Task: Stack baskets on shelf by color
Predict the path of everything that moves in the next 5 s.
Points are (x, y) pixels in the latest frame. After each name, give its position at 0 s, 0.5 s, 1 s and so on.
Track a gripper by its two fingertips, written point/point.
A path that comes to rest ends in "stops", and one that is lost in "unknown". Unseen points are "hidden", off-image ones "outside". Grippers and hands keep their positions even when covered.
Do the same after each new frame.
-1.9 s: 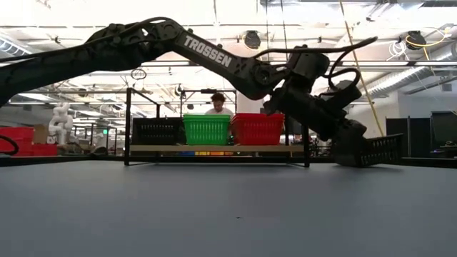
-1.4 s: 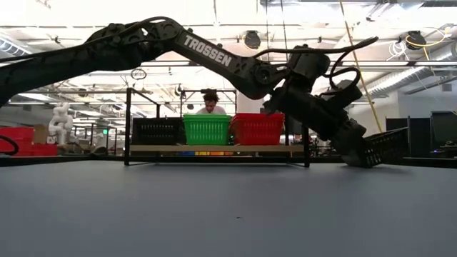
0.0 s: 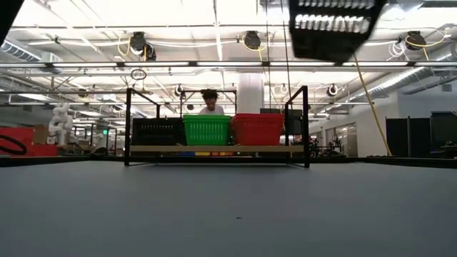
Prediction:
black plastic basket: (334, 20) (236, 1) (194, 39) (169, 70) (167, 90) (164, 106) (163, 118) (159, 124) (157, 128) stops
left gripper: outside outside outside (152, 64)/(155, 61) (149, 85)/(153, 83) (149, 101)/(152, 99) (149, 111)/(153, 110) (144, 111)/(152, 107) (170, 77)/(178, 71) (184, 43)/(191, 36) (168, 22)/(171, 16)

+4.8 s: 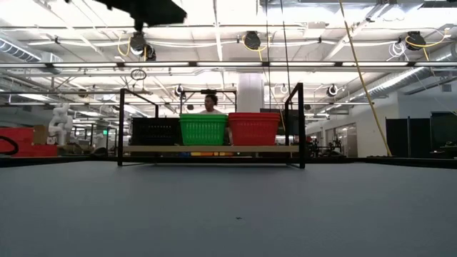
left gripper: (181, 24)/(187, 15) (148, 19)/(147, 16) (129, 47)/(128, 45) (115, 56)/(115, 54) (120, 76)/(120, 74) stops
right gripper: outside outside (339, 7)/(340, 6) (340, 33)/(341, 30) (343, 44)/(345, 41) (338, 67)/(339, 64) stops

